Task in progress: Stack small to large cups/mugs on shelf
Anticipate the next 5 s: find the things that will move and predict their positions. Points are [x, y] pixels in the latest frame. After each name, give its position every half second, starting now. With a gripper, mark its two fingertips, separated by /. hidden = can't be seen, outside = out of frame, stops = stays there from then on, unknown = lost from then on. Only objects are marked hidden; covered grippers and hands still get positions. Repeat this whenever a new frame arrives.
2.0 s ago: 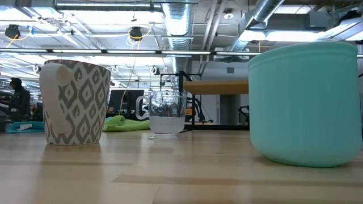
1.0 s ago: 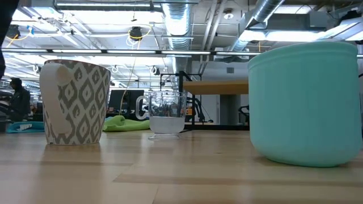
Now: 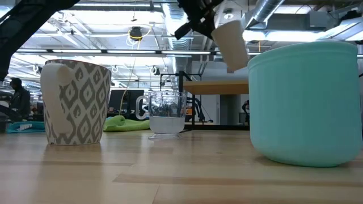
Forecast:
white paper cup: [231, 45] [230, 51] [229, 53] [230, 53] [225, 56] [226, 55] [228, 56] [229, 57] [230, 58] [233, 58] [236, 57]
robot's left gripper: [216, 42]/[216, 42] [215, 48]/[215, 48] [218, 46]/[218, 46] [218, 46]/[218, 46] [211, 51]/[211, 51] [214, 49]/[214, 49] [212, 50]/[215, 48] [214, 48]/[217, 46] [217, 46]/[220, 44] [220, 44]/[224, 41] [222, 42]/[225, 40]

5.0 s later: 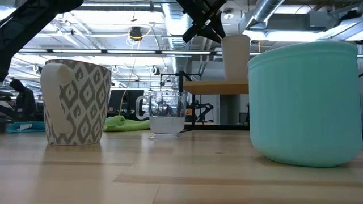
white paper cup: [236, 57] [239, 56] [239, 56] [239, 56] [239, 56] [239, 56] [238, 56] [240, 53] [257, 42] [286, 35] [290, 42]
robot's left gripper: [222, 42]/[225, 40] [225, 39]/[228, 36] [225, 29]/[233, 18] outside outside outside stops
robot's right gripper: outside outside outside outside [259, 6]/[265, 13] [240, 34]/[247, 38] [239, 43]/[247, 46] [242, 50]/[244, 50] [263, 32]/[264, 32] [297, 32]/[298, 32] [303, 36]/[304, 36]

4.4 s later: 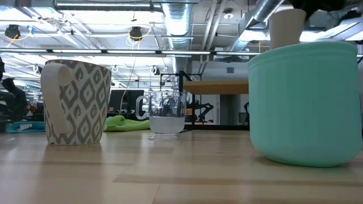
white paper cup: [286, 34] [289, 40] [292, 47] [294, 50] [296, 52] [298, 53] stops
robot's right gripper: [294, 29]/[294, 30] [303, 35]/[304, 35] [302, 39]/[304, 39] [306, 44]/[307, 44] [307, 45]/[309, 45] [308, 48]/[310, 48] [307, 46]/[312, 47] [305, 46]/[313, 47] [306, 46]/[313, 47] [306, 47]/[313, 47] [303, 46]/[316, 47]

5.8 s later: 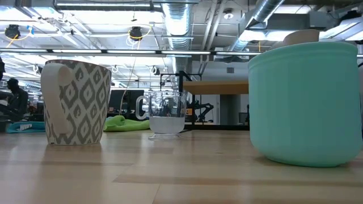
grey and white patterned mug: [75, 102] [75, 102] [75, 102] [75, 102] [76, 103] [77, 103] [91, 102] [124, 55] [143, 24] [145, 37] [146, 51]
robot's left gripper: outside outside [87, 22]/[93, 13] [83, 70]/[91, 62] [71, 90]/[75, 87] [77, 89]/[77, 89] [83, 88]/[84, 88] [111, 55]/[111, 54] [129, 27]/[129, 27] [133, 35]/[133, 35] [134, 42]/[134, 42]
robot's right gripper: outside/[301, 4] outside outside outside outside outside outside outside outside outside outside

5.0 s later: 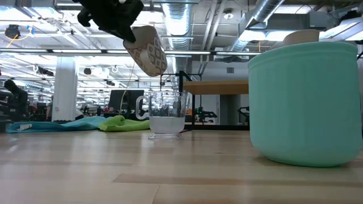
grey and white patterned mug: [146, 51] [161, 16] hidden hidden hidden hidden hidden [209, 37] [207, 46] [204, 54] [202, 63]
robot's left gripper: [134, 42]/[134, 42] [140, 32]/[141, 31] outside outside outside outside [190, 21]/[190, 21] [198, 39]/[198, 39] [197, 56]/[197, 56] [193, 59]/[193, 59] [193, 59]/[194, 58]

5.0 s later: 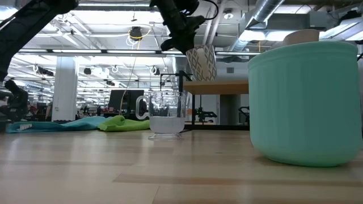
grey and white patterned mug: [202, 63] [203, 64] [204, 64] [205, 65] [205, 65] [205, 65] [209, 65] [214, 65] [219, 66] [224, 66] [235, 66]
robot's left gripper: [193, 59]/[194, 58] [194, 58]/[198, 56] [194, 39]/[199, 36] [174, 31]/[174, 31] [187, 55]/[187, 55] [189, 63]/[189, 63] [197, 58]/[197, 58] [209, 55]/[209, 55] [204, 61]/[204, 61] [210, 65]/[210, 65] [222, 63]/[222, 63]

